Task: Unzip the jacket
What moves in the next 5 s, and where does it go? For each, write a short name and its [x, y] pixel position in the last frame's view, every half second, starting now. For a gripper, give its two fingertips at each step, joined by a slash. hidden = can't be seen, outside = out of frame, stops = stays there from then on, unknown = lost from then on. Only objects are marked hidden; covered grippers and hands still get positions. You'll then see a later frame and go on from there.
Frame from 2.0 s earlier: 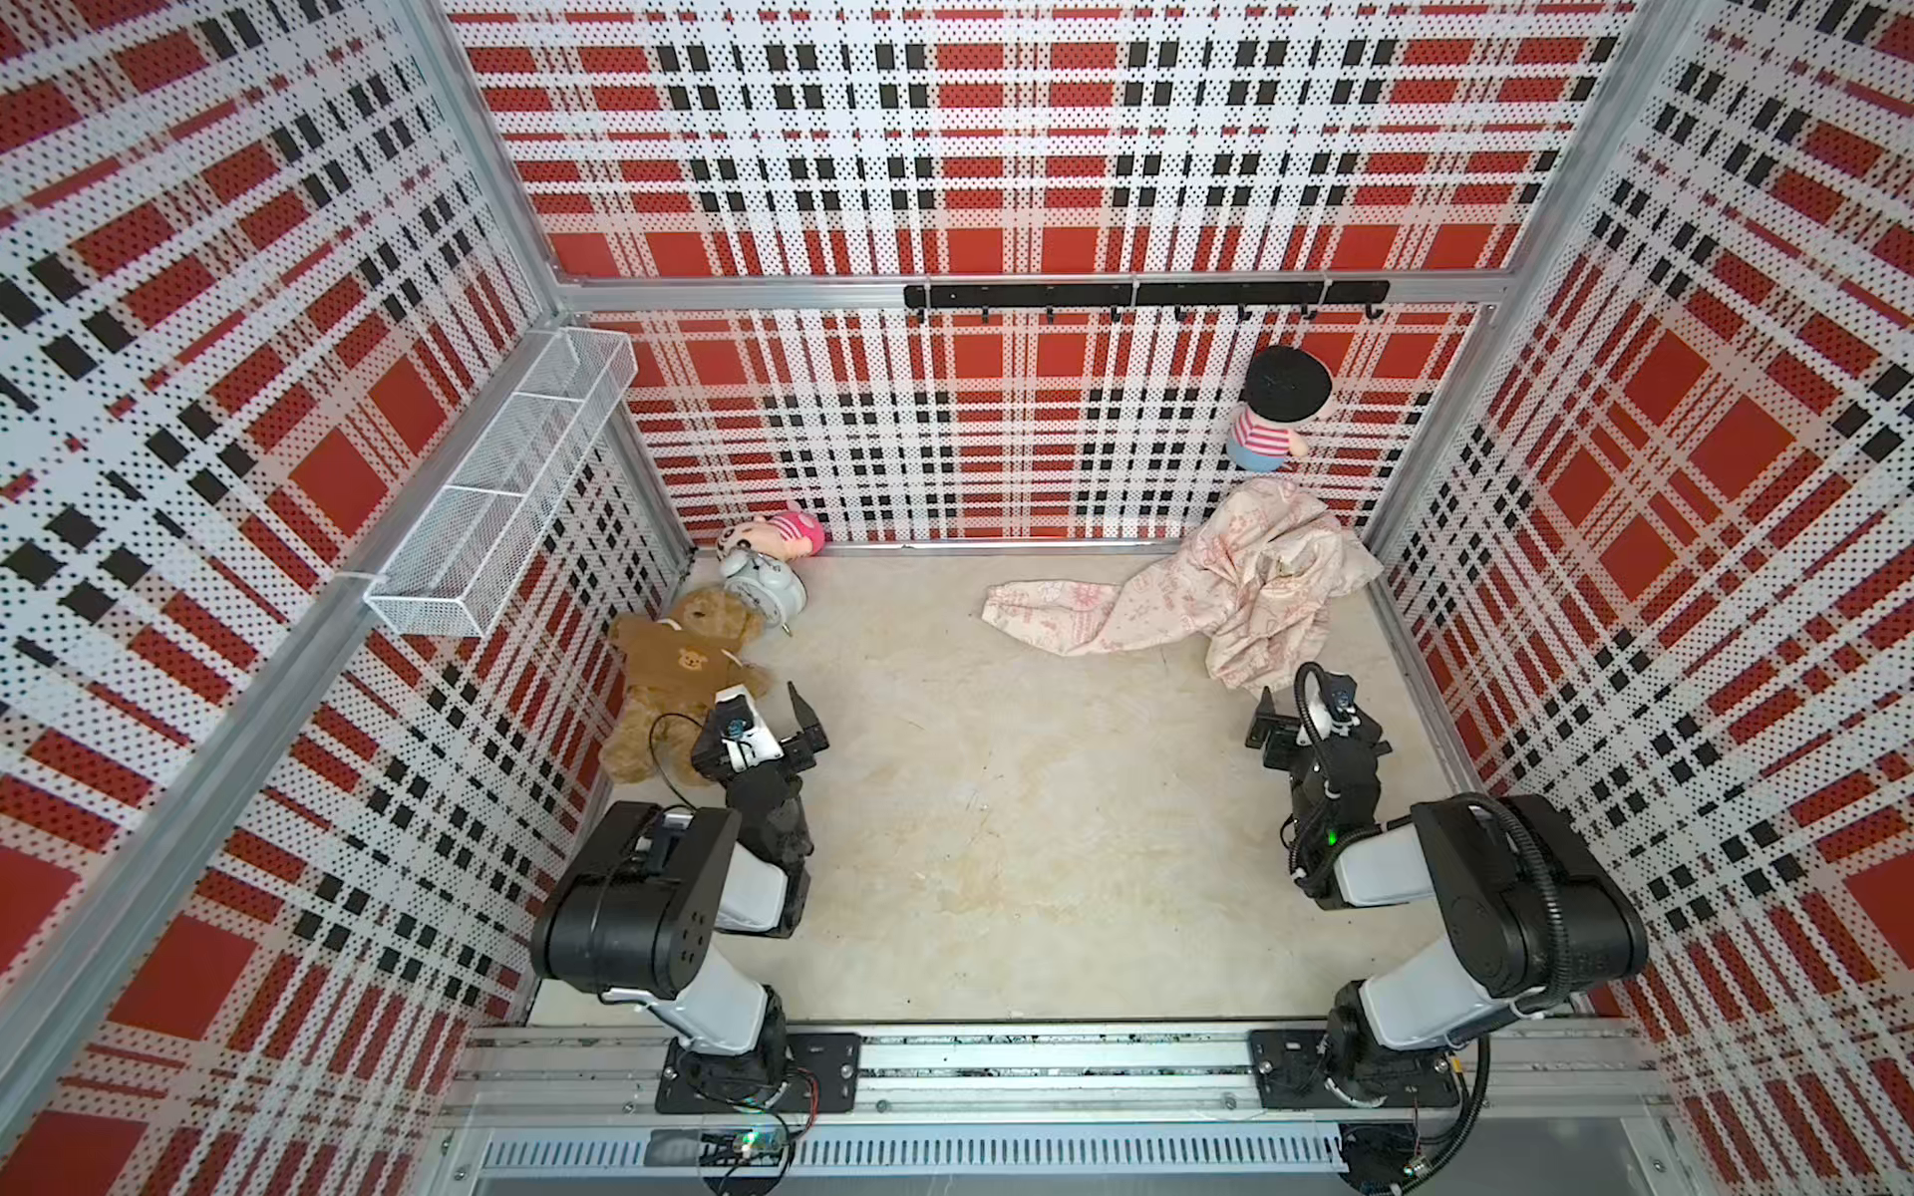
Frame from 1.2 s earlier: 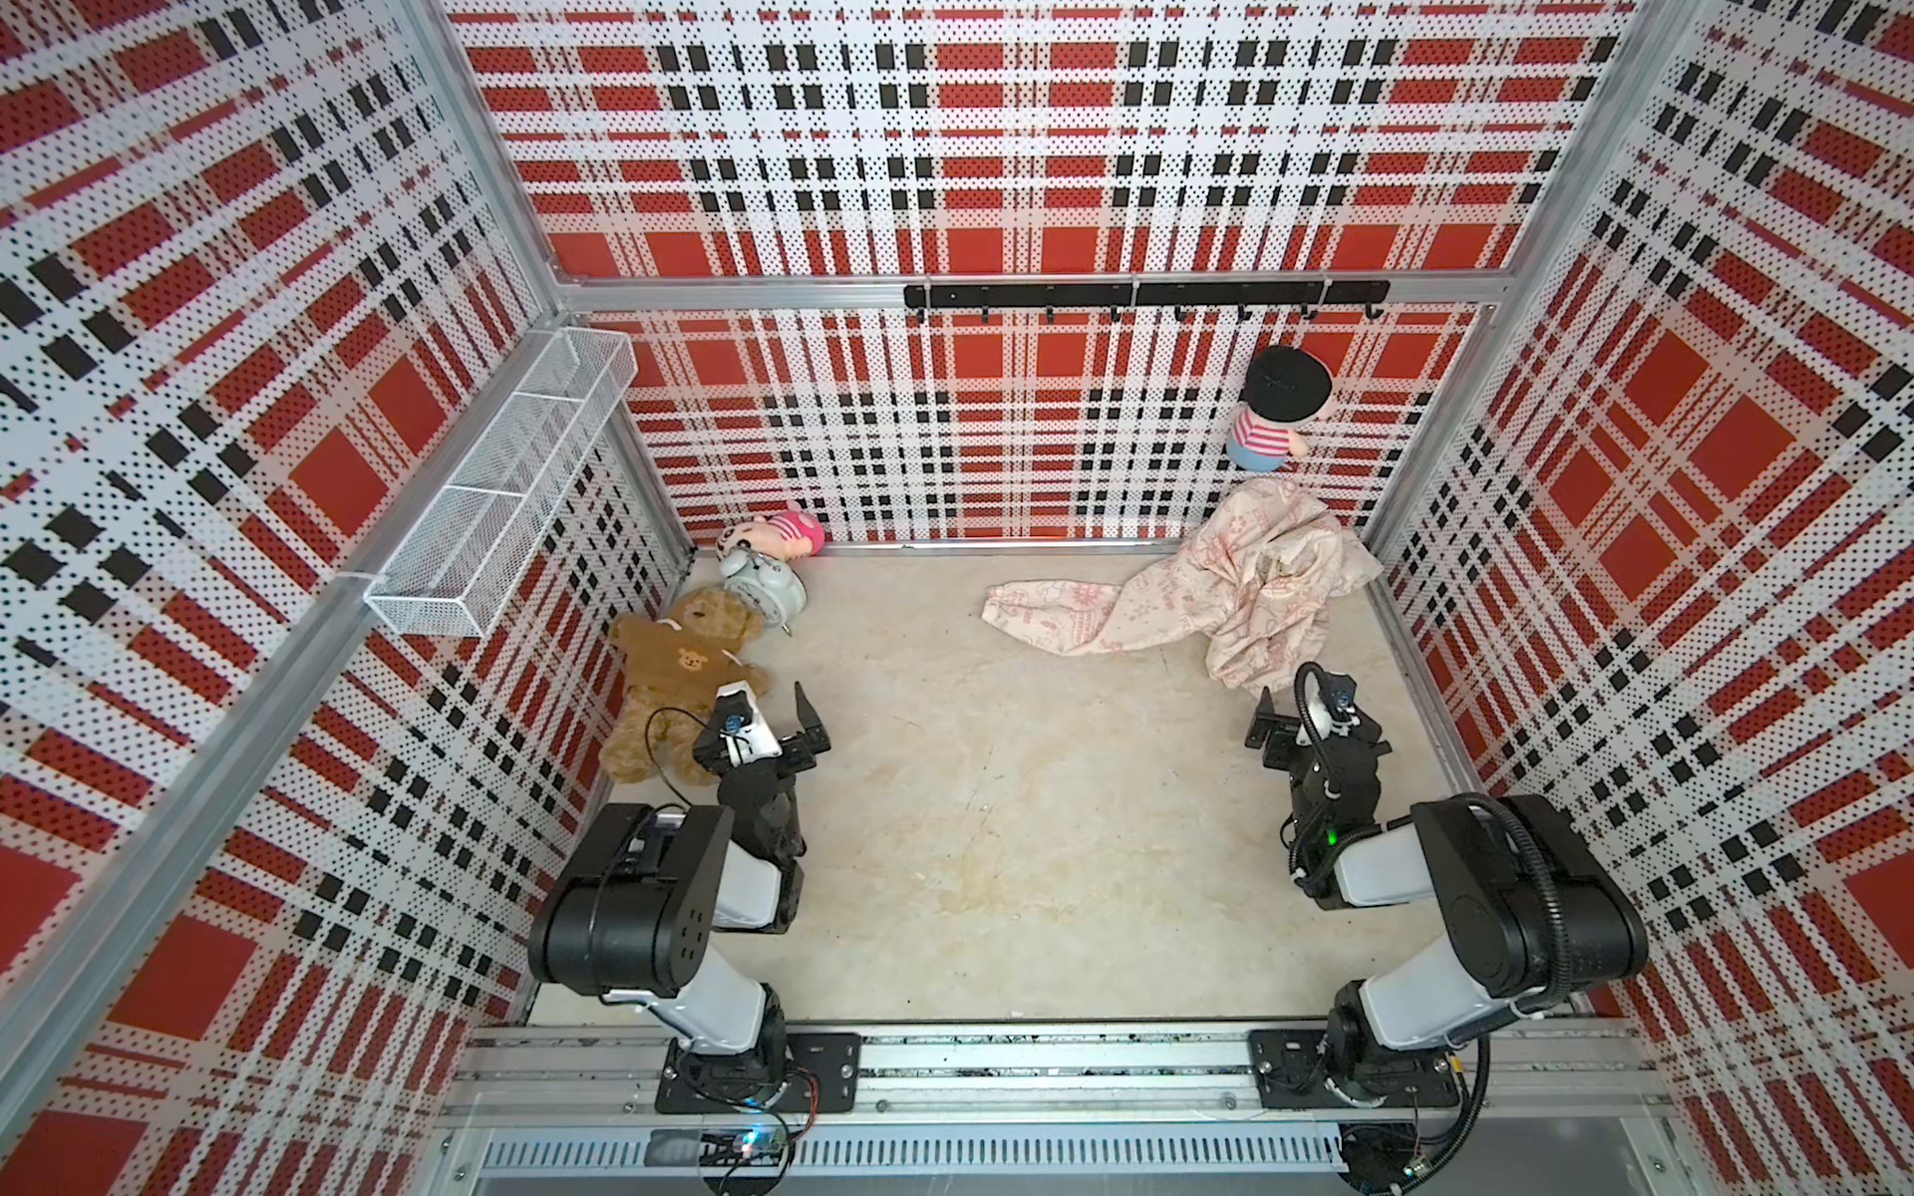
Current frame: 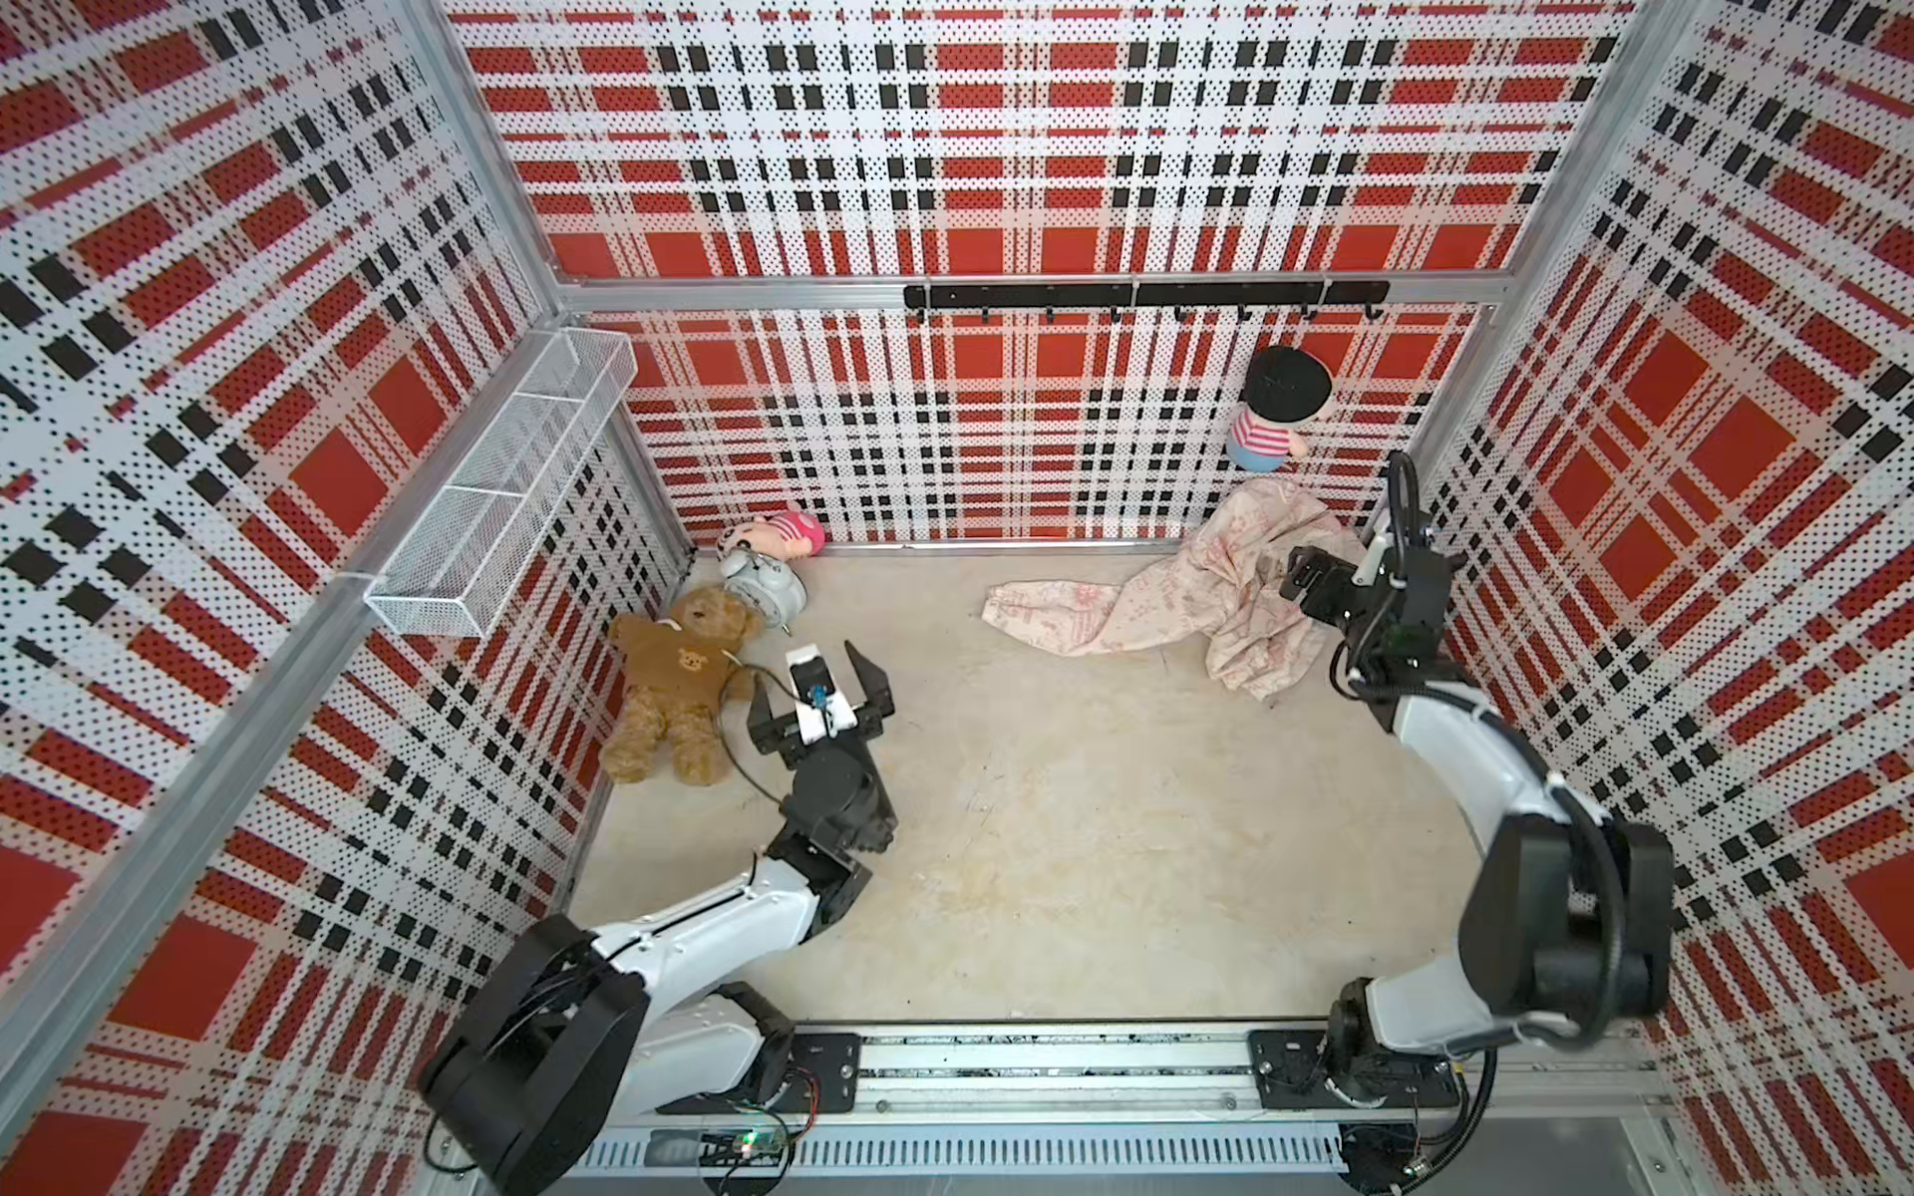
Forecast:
pink patterned hooded jacket: [1226, 589] [1223, 590] [1208, 599] [1145, 650] [1124, 700] [1124, 700] [1125, 700] [1129, 697] [1144, 651] [1090, 552] [1083, 635]
robot's left gripper: [761, 679]/[846, 649] [825, 625]/[911, 615] [886, 653]/[960, 647] [942, 649]/[1011, 646] [949, 657]/[1011, 637] [973, 734]/[1018, 693] [989, 719]/[1016, 686] [1006, 675]/[1012, 667] [964, 564]/[966, 562] [791, 447]/[794, 445] [857, 468]/[860, 467]
robot's right gripper: [1302, 550]/[1367, 578] [1240, 583]/[1278, 615] [1219, 621]/[1220, 622] [1144, 692]/[1146, 692] [1194, 614]/[1263, 636] [1230, 695]/[1290, 732] [1235, 712]/[1283, 755] [1262, 712]/[1274, 728] [1301, 580]/[1302, 582] [1466, 461]/[1469, 462] [1362, 494]/[1381, 502]

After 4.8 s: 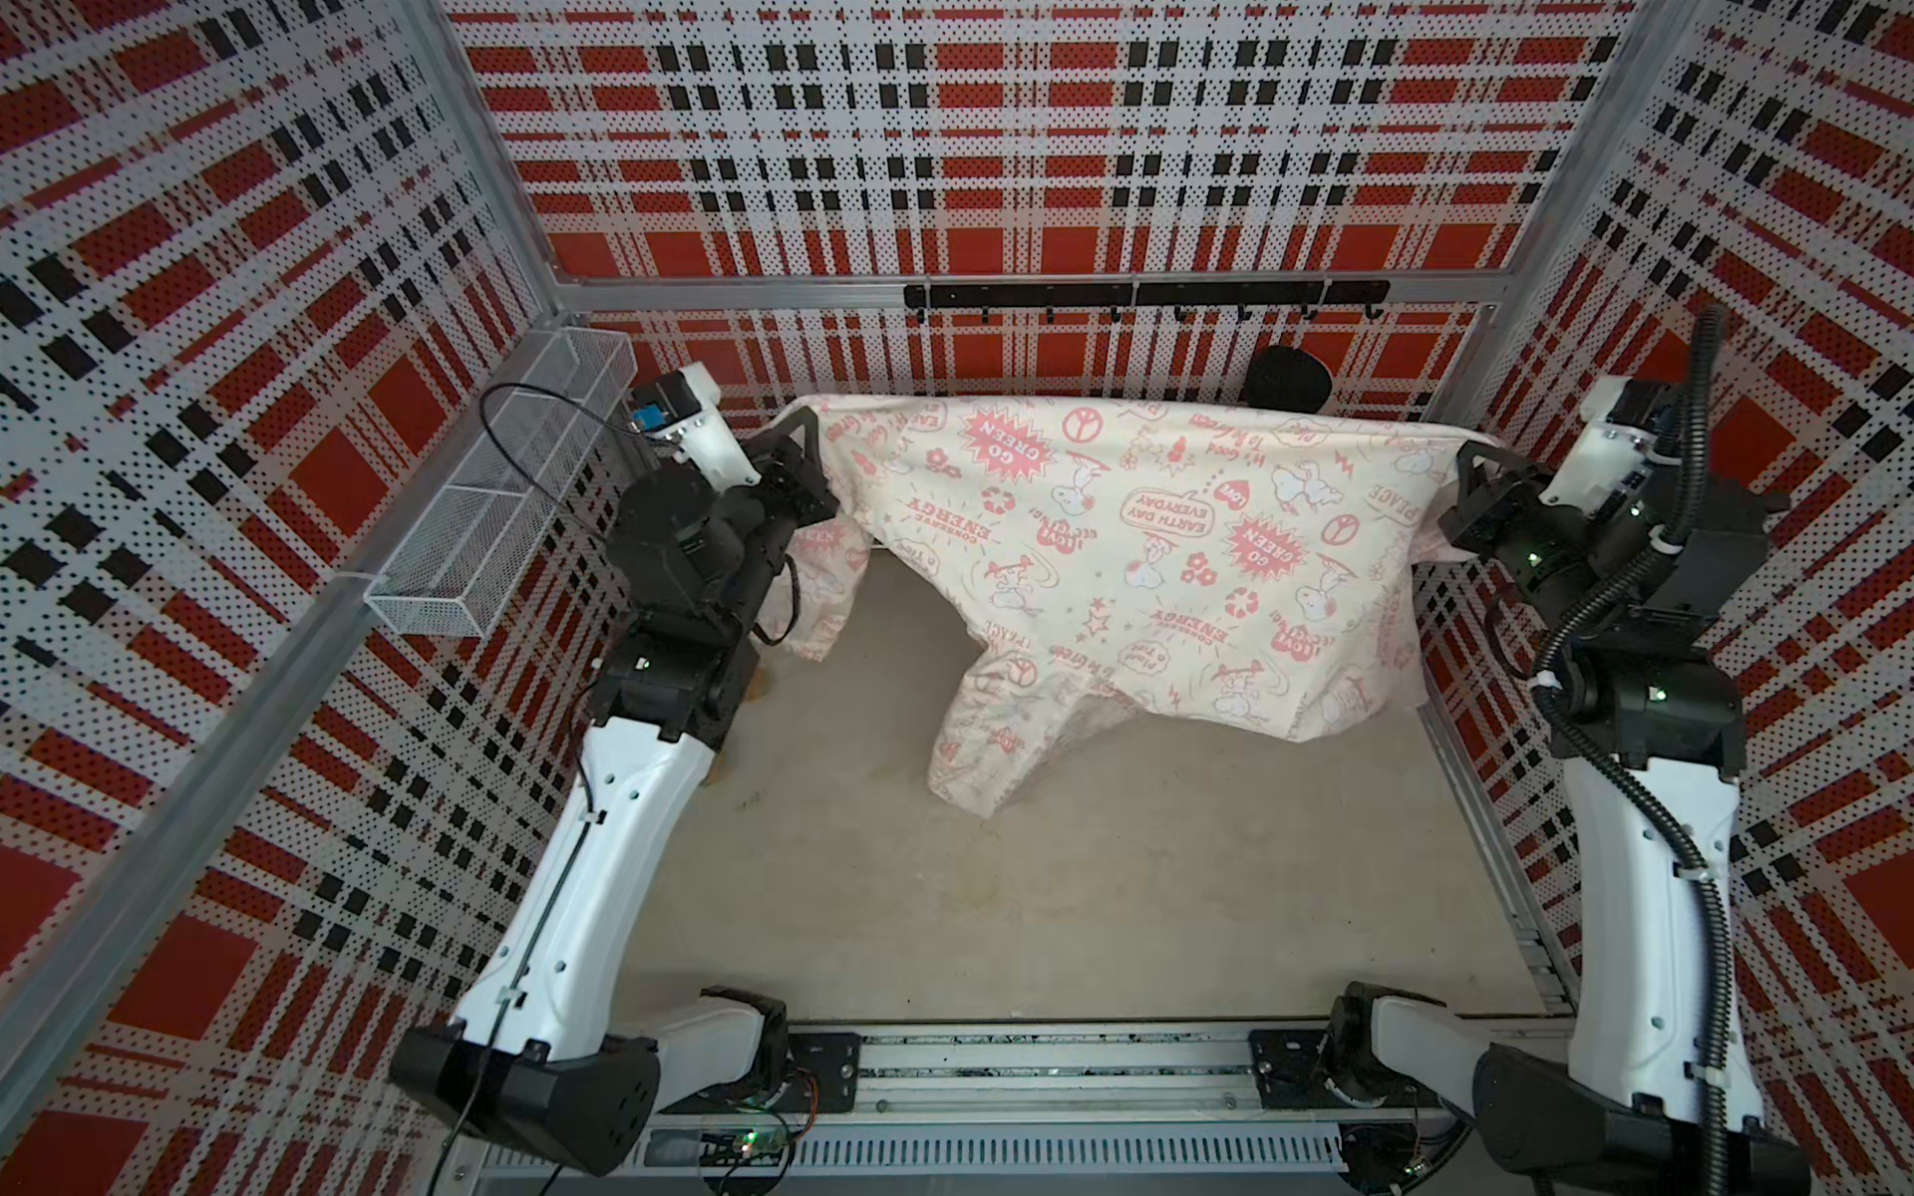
pink patterned hooded jacket: [1124, 565] [1048, 686] [1025, 694] [1002, 703] [1002, 703] [1002, 703] [1008, 681] [1021, 636] [1056, 695] [1077, 736] [1077, 736]
robot's left gripper: [800, 417]/[803, 416] [867, 545]/[869, 543] [866, 550]/[869, 549] [861, 560]/[864, 559] [835, 563]/[838, 562] [826, 577]/[829, 575] [824, 576]/[826, 574] [690, 495]/[693, 494] [877, 535]/[880, 534] [849, 618]/[916, 596] [916, 662]/[986, 657]
robot's right gripper: [1472, 448]/[1475, 449] [1286, 641]/[1338, 668] [1208, 724]/[1263, 722] [1096, 713]/[1131, 668] [1074, 722]/[1099, 668] [1060, 703]/[1069, 681] [1109, 668]/[1110, 666] [1271, 580]/[1274, 578] [1196, 502]/[1198, 500] [1239, 619]/[1273, 616] [1166, 685]/[1229, 675]

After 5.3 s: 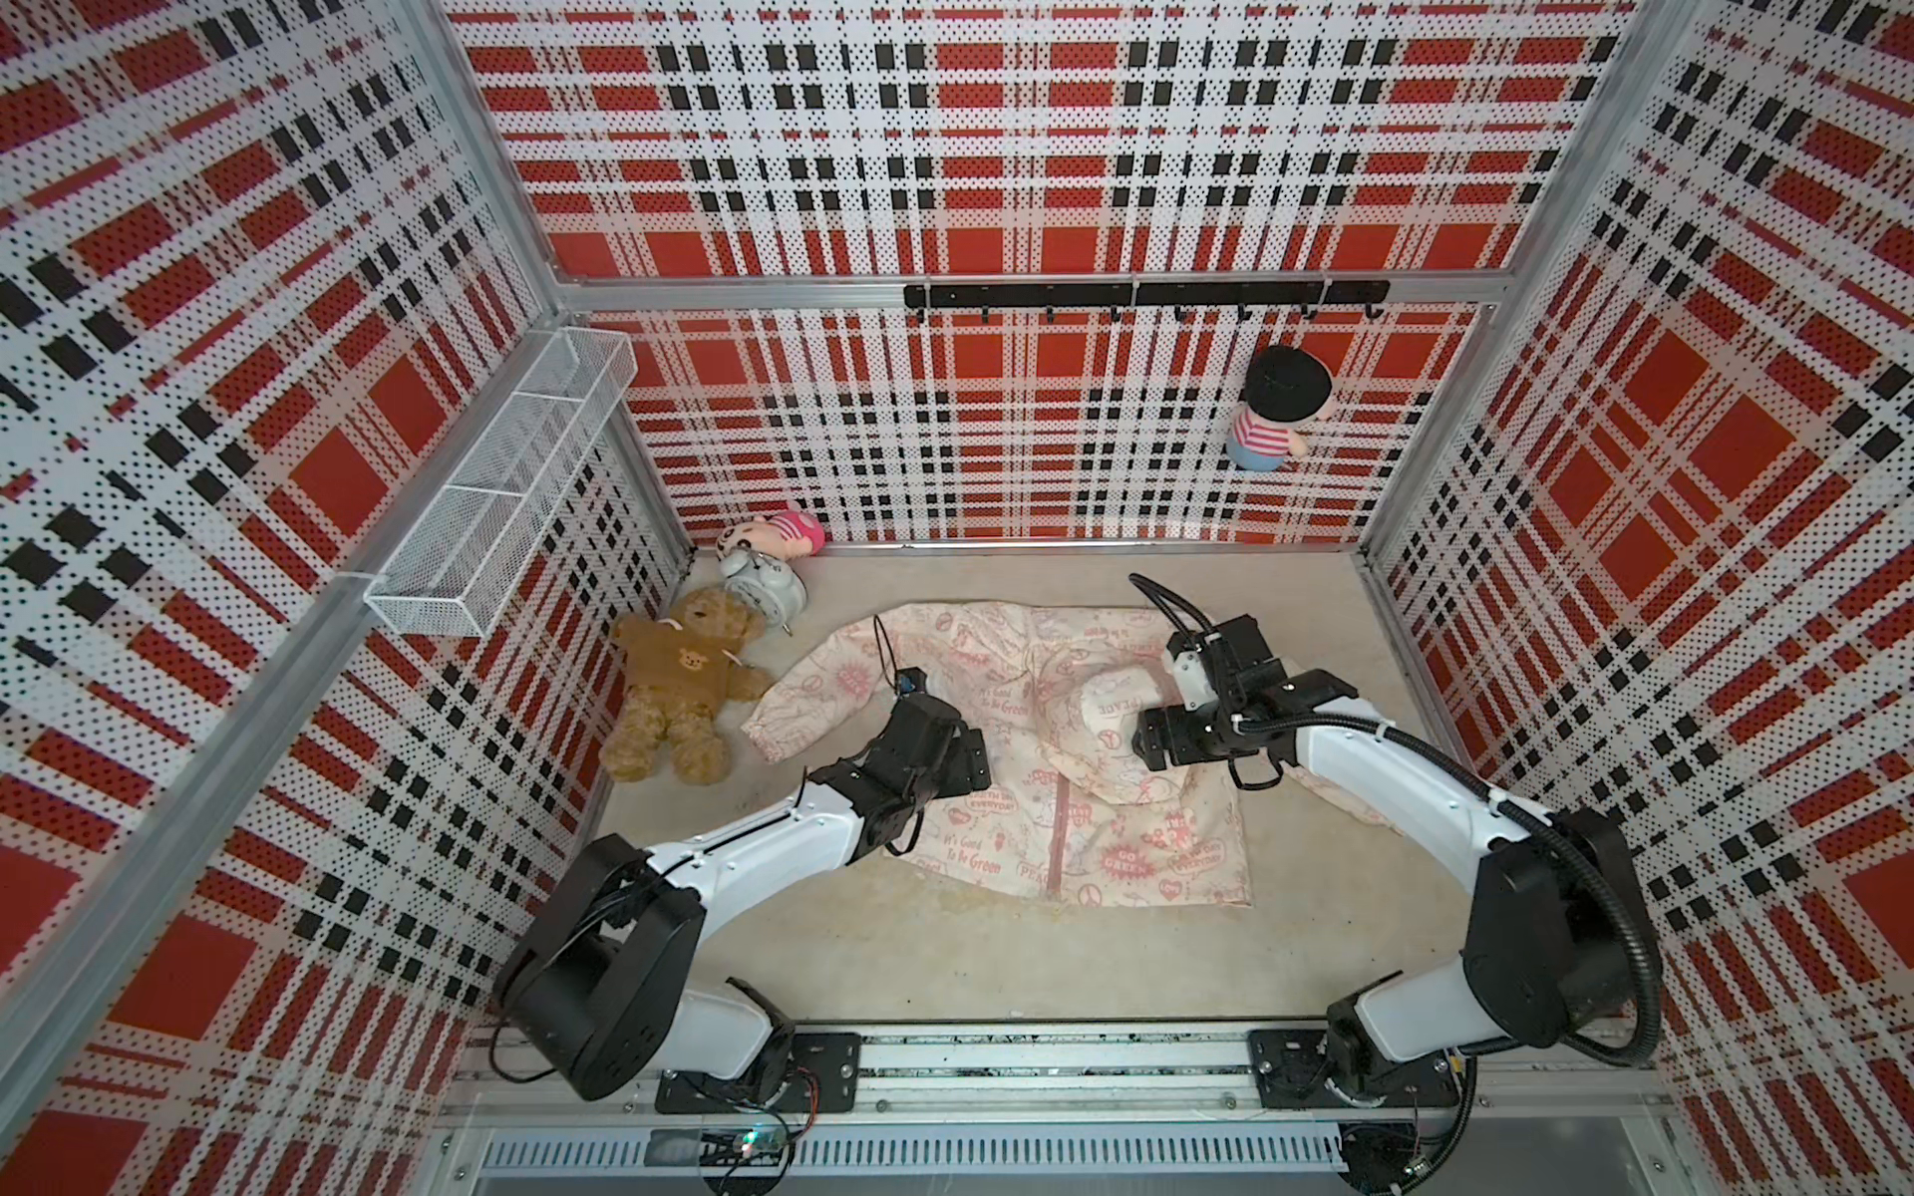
pink patterned hooded jacket: [1077, 736] [1077, 736] [1080, 730] [1085, 722] [1086, 721] [1086, 721] [1088, 735] [1088, 765] [1083, 777] stops
robot's left gripper: [918, 754]/[982, 745] [940, 802]/[971, 793] [956, 811]/[959, 810] [932, 831]/[944, 828] [923, 758]/[983, 744] [922, 806]/[974, 795] [951, 812]/[958, 810] [943, 873]/[951, 871] [855, 766]/[927, 740] [805, 740]/[876, 711] [762, 741]/[830, 703]
robot's right gripper: [1137, 745]/[1200, 736] [1109, 733]/[1133, 729] [1122, 603]/[1124, 603] [1174, 534]/[1222, 555] [1172, 621]/[1216, 624] [1188, 821]/[1237, 825] [1197, 860]/[1210, 861] [1237, 852]/[1242, 853] [1224, 729]/[1301, 753] [1158, 757]/[1212, 770] [1191, 790]/[1205, 792]

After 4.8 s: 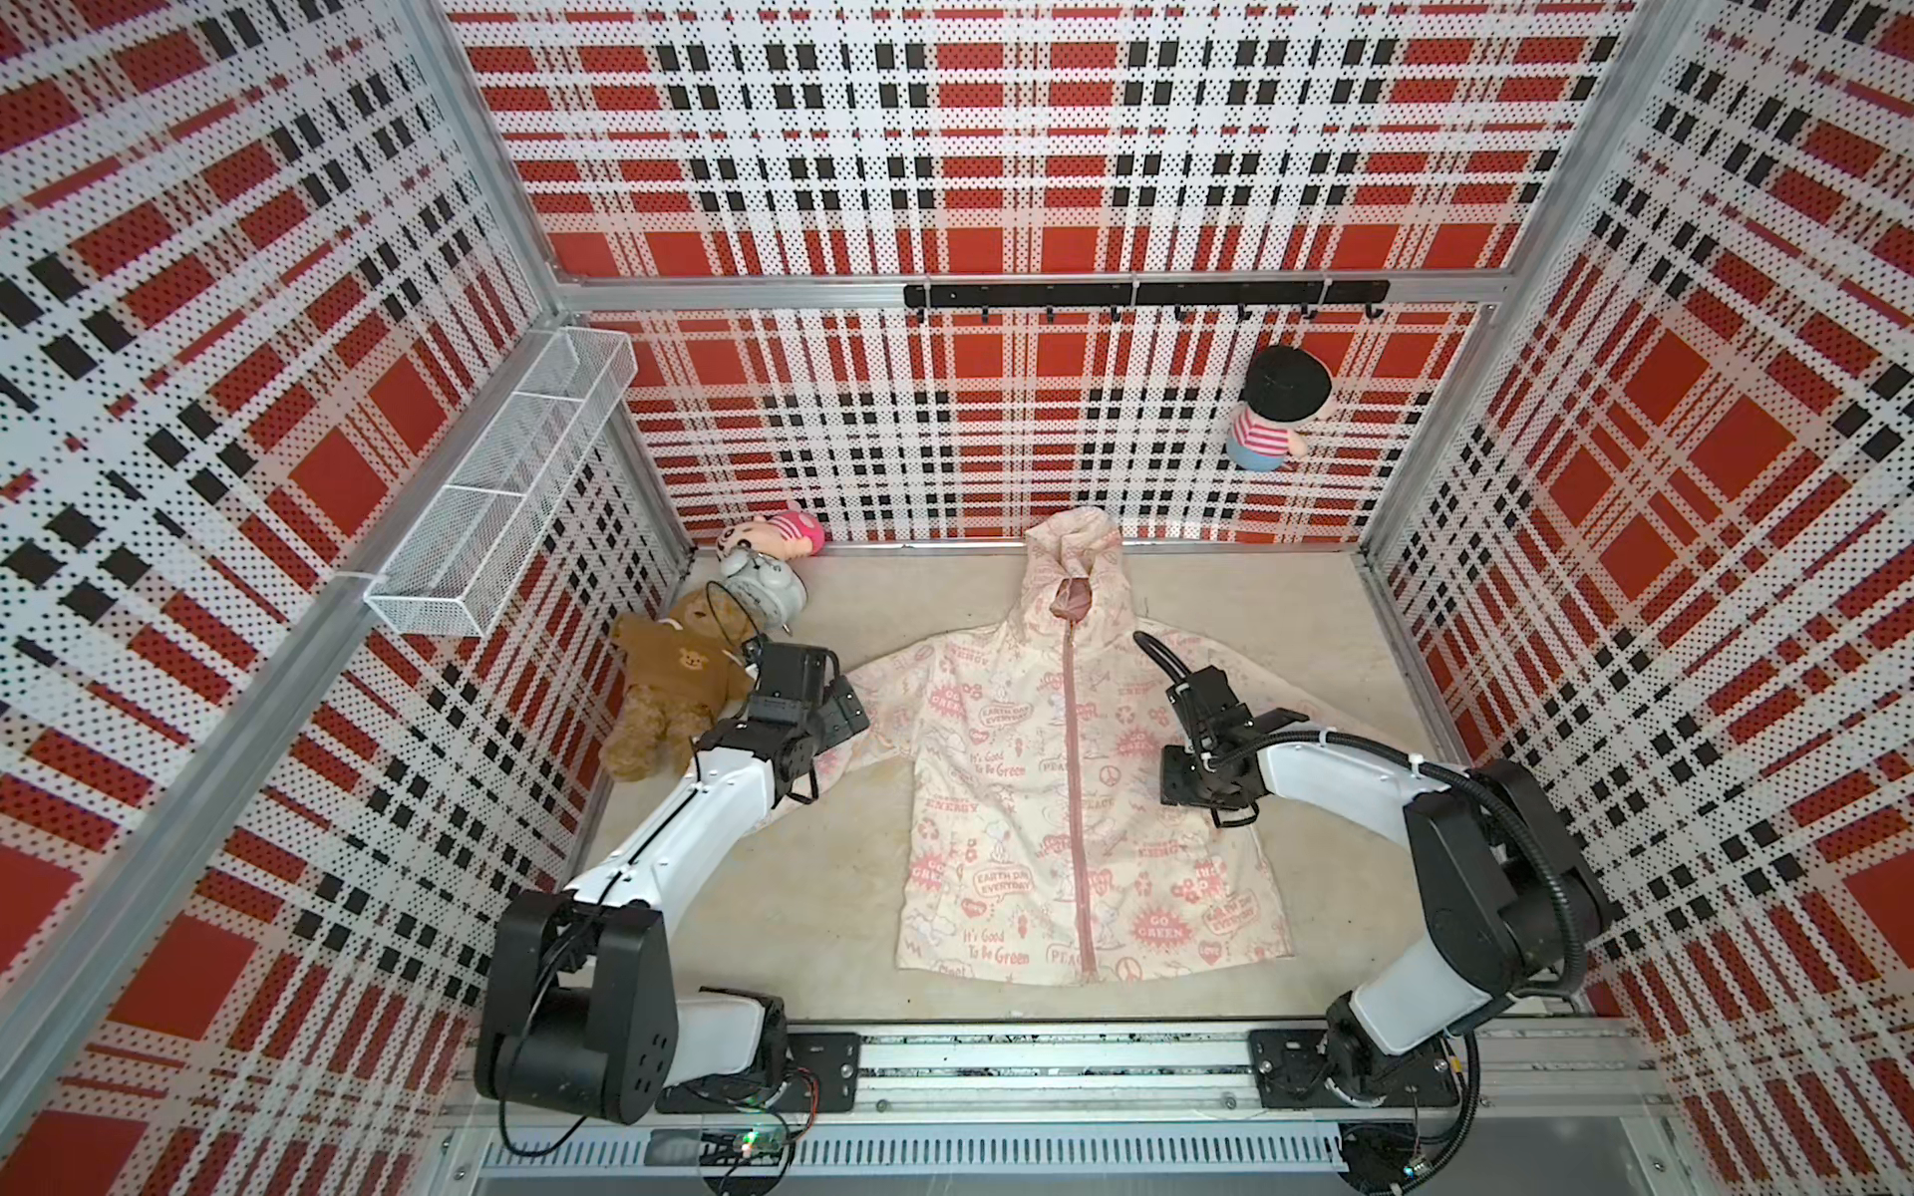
pink patterned hooded jacket: [1083, 777] [1114, 783] [1133, 786] [1133, 786] [1133, 786] [1132, 786] [1127, 786] [1124, 786] [1109, 806] stops
robot's left gripper: [776, 740]/[844, 705] [755, 747]/[822, 707] [765, 824]/[824, 769] [753, 862]/[796, 791] [782, 849]/[791, 830] [727, 727]/[739, 708] [676, 706]/[735, 645] [887, 629]/[954, 606] [933, 619]/[981, 596] [985, 554]/[1046, 558] [1040, 606]/[1084, 649]
robot's right gripper: [1163, 786]/[1201, 791] [1242, 786]/[1257, 790] [1138, 730]/[1193, 729] [1112, 746]/[1163, 742] [1116, 763]/[1164, 759] [1119, 784]/[1166, 783] [1133, 671]/[1181, 678] [1103, 685]/[1141, 691] [1099, 735]/[1109, 736] [1098, 697]/[1145, 696] [1218, 655]/[1276, 648]

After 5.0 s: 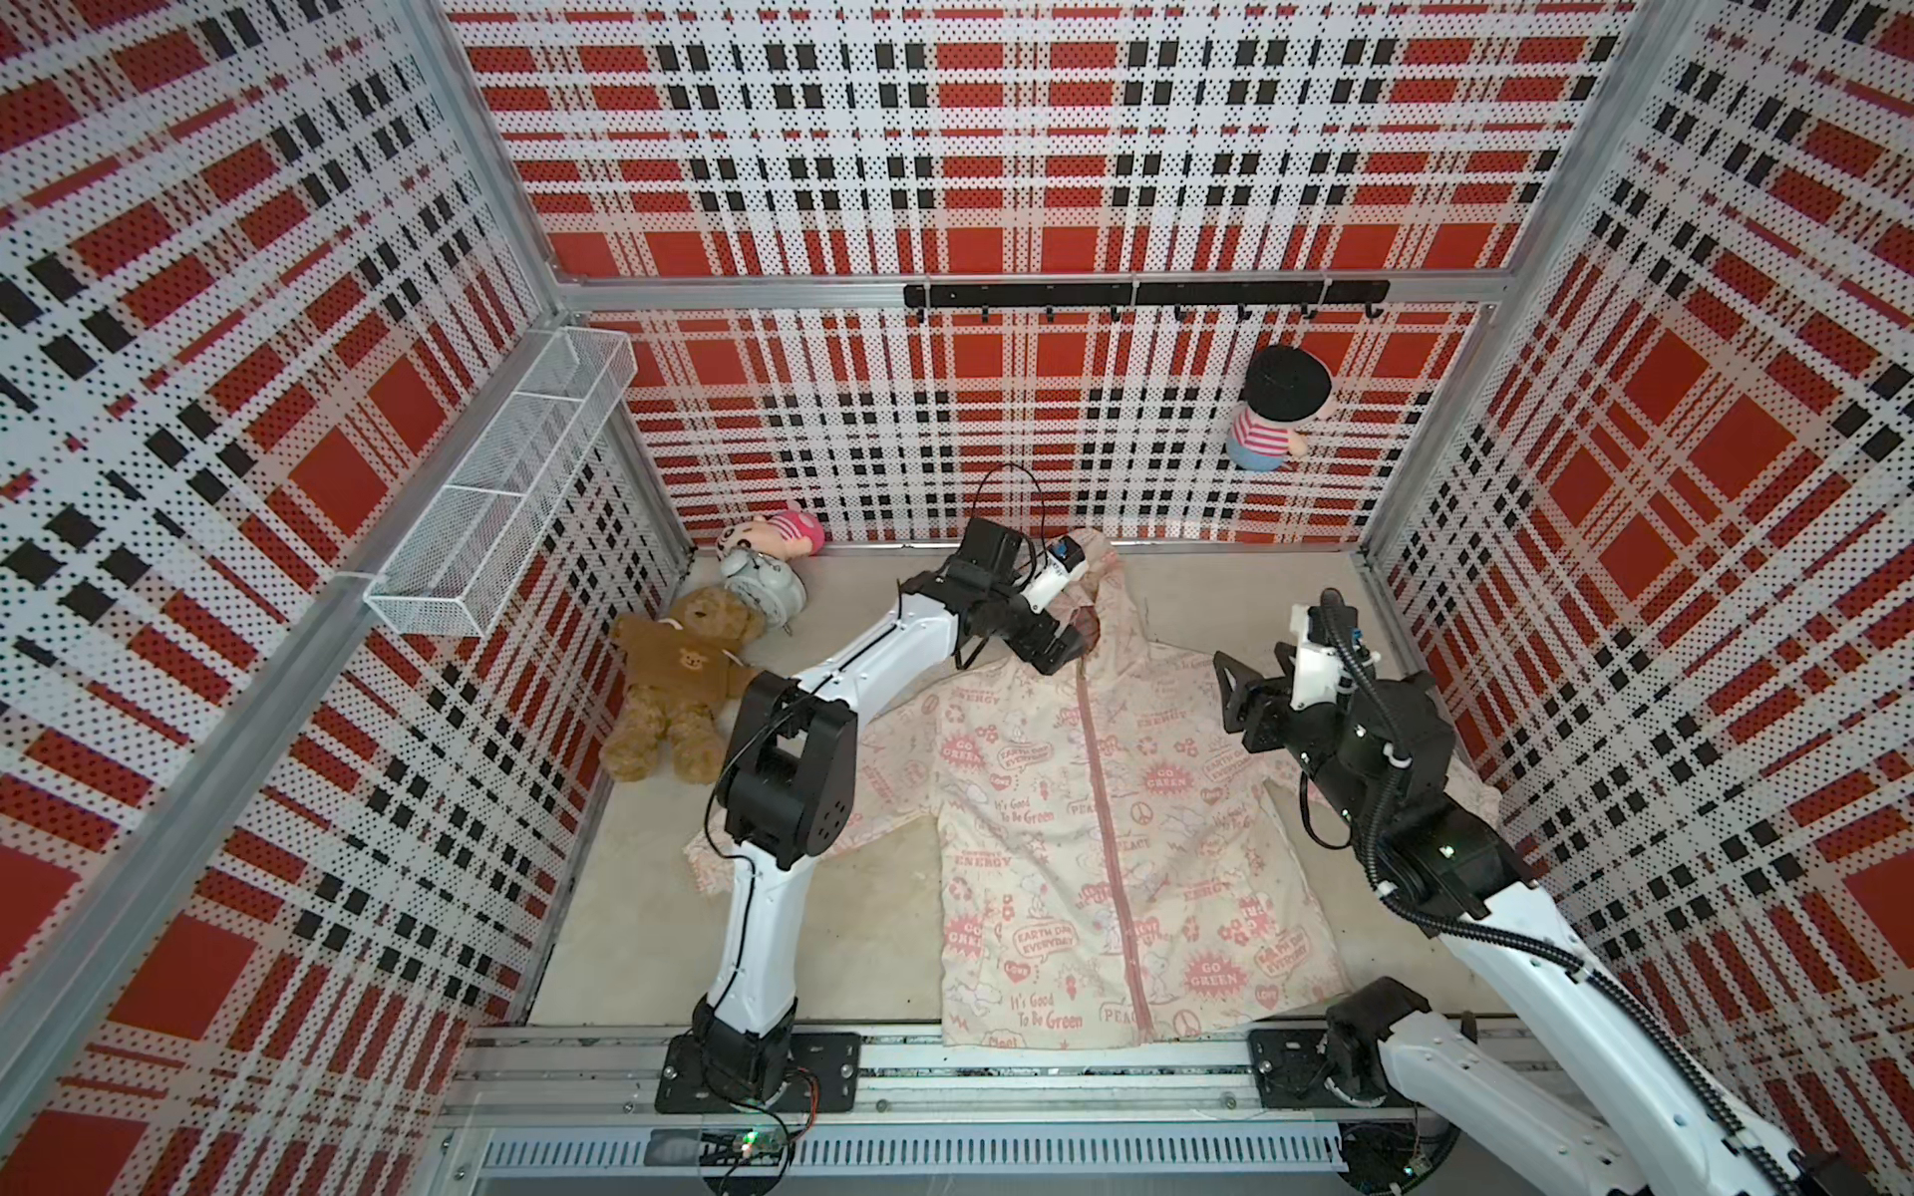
robot's left gripper: [1040, 606]/[1084, 649] [1047, 648]/[1094, 687] [1018, 590]/[1073, 612] [1025, 670]/[1086, 676] [1036, 626]/[1094, 628] [1044, 637]/[1105, 649] [1039, 666]/[1080, 674] [1056, 659]/[1065, 660] [1054, 639]/[1056, 639] [1063, 623]/[1065, 623] [1065, 625]/[1067, 625]
robot's right gripper: [1218, 655]/[1276, 648] [1229, 668]/[1294, 661] [1225, 674]/[1290, 664] [1207, 688]/[1270, 677] [1202, 692]/[1265, 680] [1196, 695]/[1258, 683] [1194, 696]/[1256, 684] [1189, 697]/[1250, 685] [1126, 647]/[1166, 644] [1084, 636]/[1108, 630] [1095, 632]/[1107, 629]

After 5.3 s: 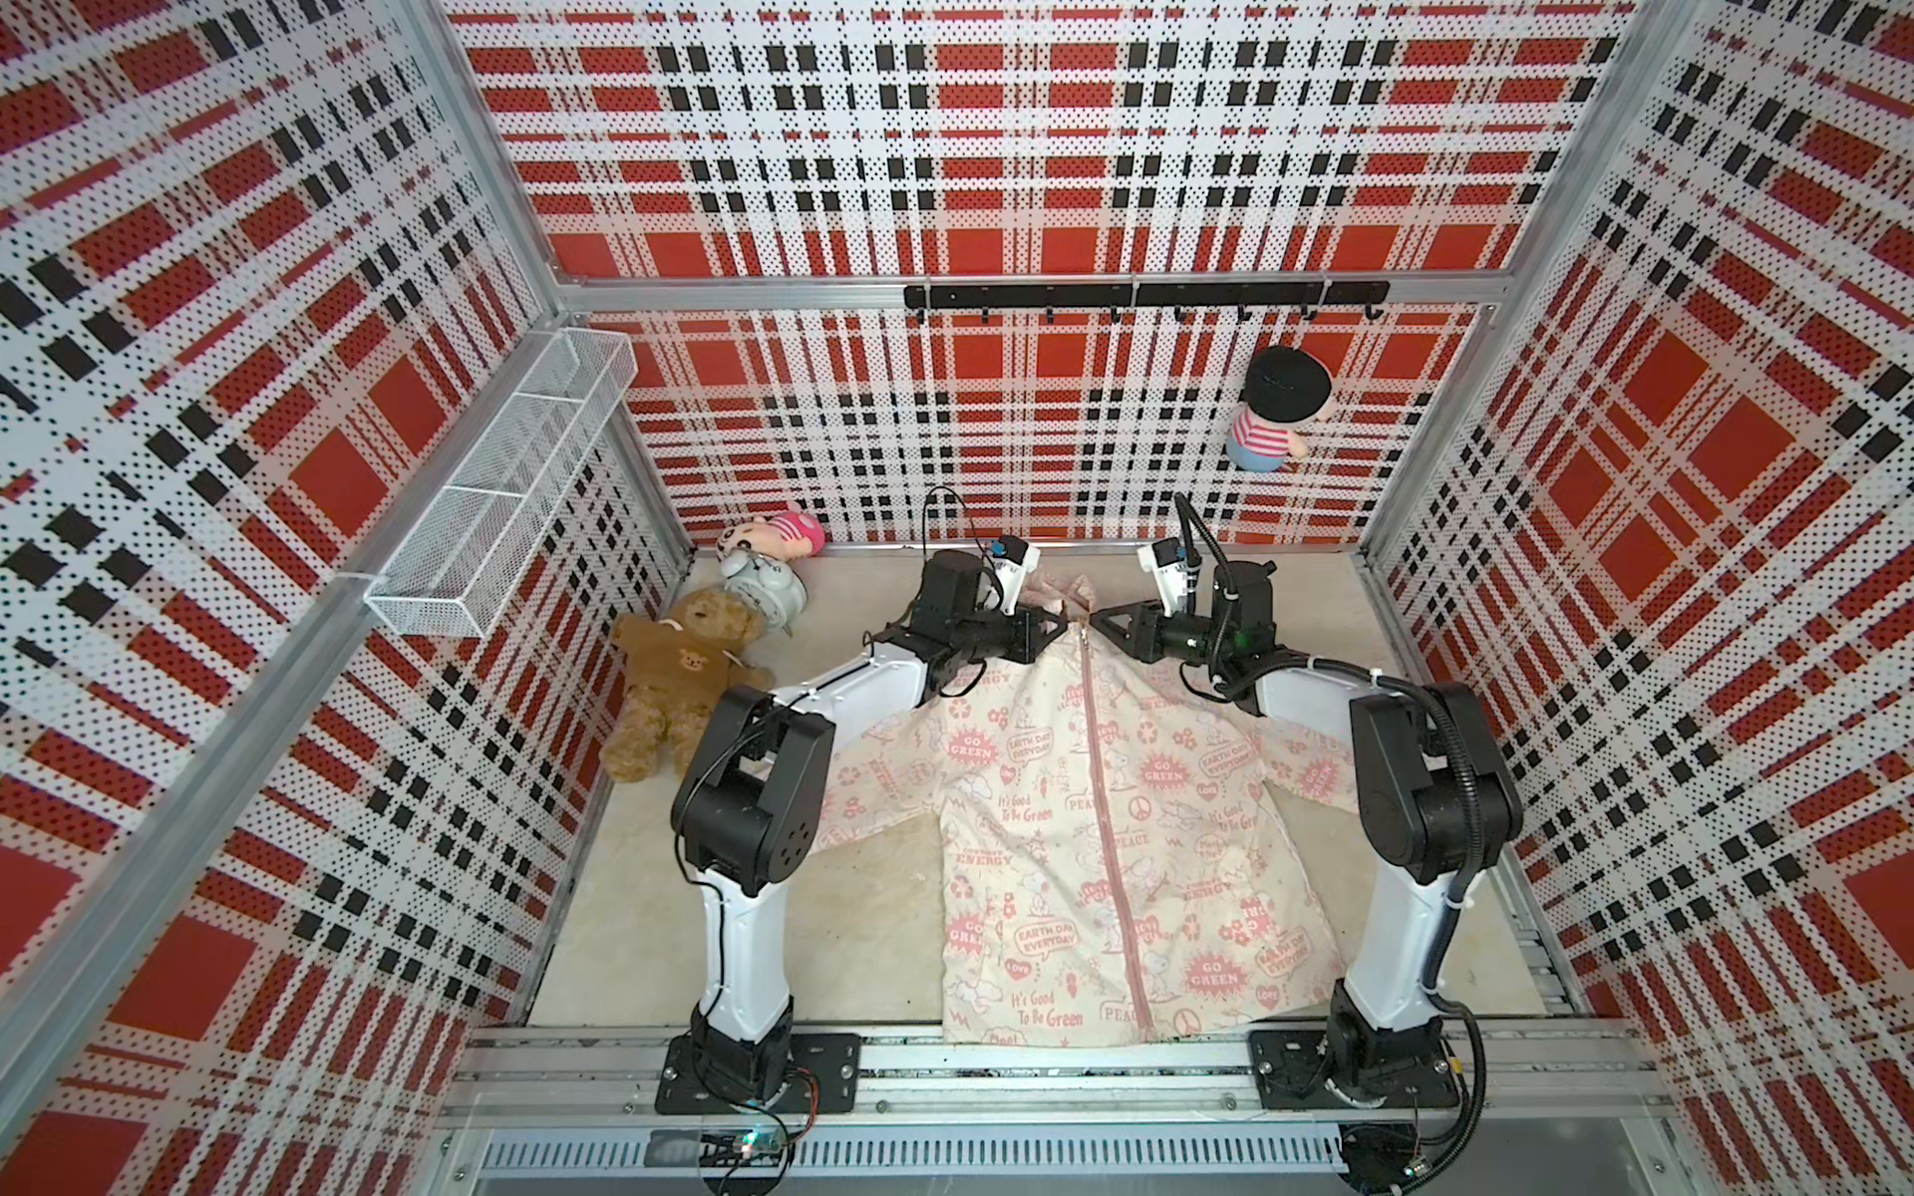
robot's left gripper: [1065, 625]/[1067, 625] [1065, 623]/[1067, 624] [1065, 624]/[1067, 625] [1064, 624]/[1066, 624] [1062, 624]/[1064, 625] [1051, 614]/[1053, 614] [1038, 620]/[1040, 620] [1000, 607]/[1034, 604] [881, 496]/[931, 527] [1046, 578]/[1060, 632] [1070, 639]/[1071, 678]
robot's right gripper: [1091, 618]/[1098, 616] [1081, 626]/[1086, 625] [1076, 632]/[1077, 632] [1069, 645]/[1081, 641] [1072, 647]/[1076, 646] [1070, 643]/[1074, 641] [1070, 652]/[1074, 649] [1073, 670]/[1077, 668] stops

